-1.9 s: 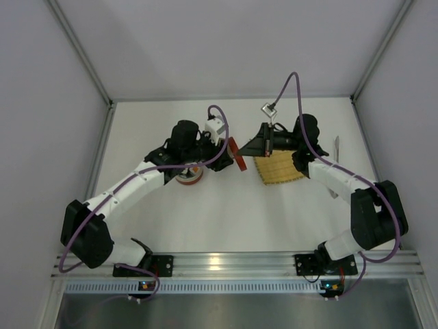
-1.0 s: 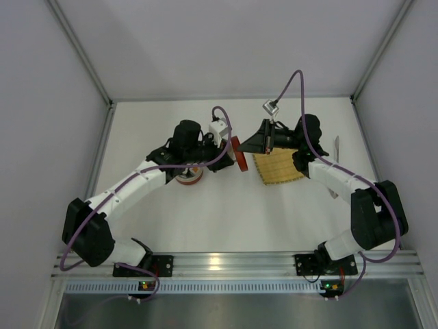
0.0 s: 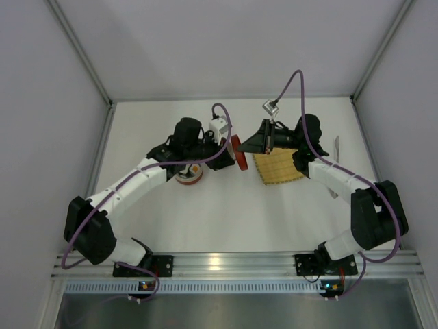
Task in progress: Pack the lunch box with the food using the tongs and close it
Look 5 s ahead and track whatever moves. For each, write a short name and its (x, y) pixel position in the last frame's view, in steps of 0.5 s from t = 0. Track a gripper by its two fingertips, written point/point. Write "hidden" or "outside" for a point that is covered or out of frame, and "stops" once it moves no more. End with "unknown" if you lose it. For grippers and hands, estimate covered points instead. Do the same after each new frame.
round red lid: (240, 153) (239, 155) (233, 156) (219, 154) (222, 156) (222, 156) (222, 156) (222, 155) stops
robot's left gripper: (233, 160)/(235, 162) (234, 162)/(235, 163) (228, 165)/(229, 166) (212, 163)/(212, 164) (218, 168)/(219, 168) (219, 168)/(220, 168) (218, 164)/(219, 164) (217, 157)/(220, 158) (217, 154)/(219, 154) stops
robot's right gripper: (236, 148)/(236, 148) (234, 150)/(234, 150) (233, 158)/(234, 158) (234, 162)/(240, 158) (231, 161)/(240, 146) (225, 162)/(231, 155) (225, 160)/(226, 158) (224, 160)/(226, 158) (224, 159)/(226, 158) stops

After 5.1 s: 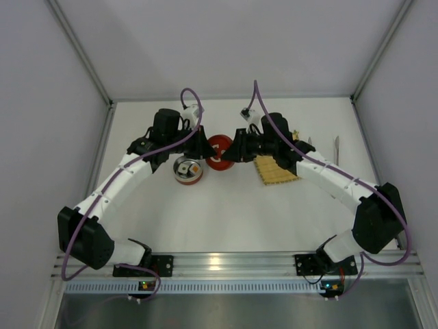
round red lid: (220, 152) (206, 150) (195, 151) (189, 157) (188, 166) (186, 165) (187, 161) (189, 158) (188, 160) stops
robot's left gripper: (215, 153)/(216, 153) (206, 151)/(207, 152) (191, 154)/(191, 155) (186, 156)/(187, 156) (186, 165)/(187, 165) (183, 163)/(184, 163) (185, 159)/(186, 159) (187, 161)/(188, 160) (184, 159)/(185, 158) (186, 163)/(187, 162) (184, 162)/(184, 162)
robot's right gripper: (221, 157)/(224, 156) (222, 158)/(237, 154) (258, 149)/(275, 146) (265, 156)/(280, 154) (265, 157)/(280, 154) (264, 159)/(279, 157) stops

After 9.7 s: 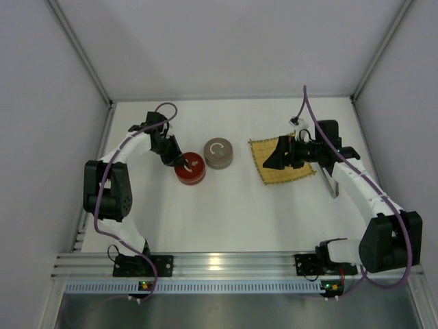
robot's left gripper: (187, 166)/(188, 165) (187, 166)/(188, 166) (187, 166)/(188, 166) (186, 167)/(187, 168) (179, 168)/(189, 173) (186, 172)/(196, 178) (192, 167)/(201, 172) (192, 168)/(203, 174) (191, 164)/(209, 173) (192, 140)/(209, 146) (205, 137)/(215, 139)

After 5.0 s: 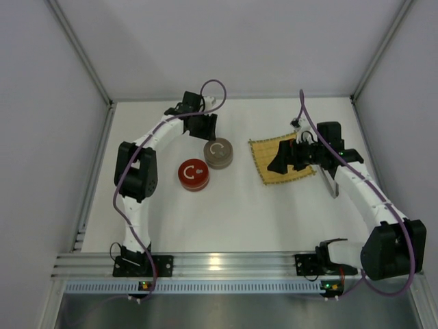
round red lid: (193, 173) (193, 173) (192, 174) (187, 175) (178, 174) (174, 172) (174, 172) (180, 188) (185, 196) (188, 193) (190, 191)
round red lunch box with food: (194, 177) (194, 177) (194, 177) (189, 179) (179, 178) (176, 177) (175, 176) (181, 191) (186, 199) (189, 197) (191, 195)
round brown lidded container: (218, 154) (218, 155) (225, 172) (220, 188) (224, 193) stops
robot's left gripper: (205, 137)/(215, 139) (211, 141)/(215, 142) (214, 163)/(216, 164) (208, 176)/(211, 179) (191, 150)/(198, 153) (167, 158)/(173, 160) (170, 164)/(173, 165) (177, 182)/(180, 183) (188, 184)/(192, 186) (196, 183)/(199, 184) (199, 181)/(203, 183)

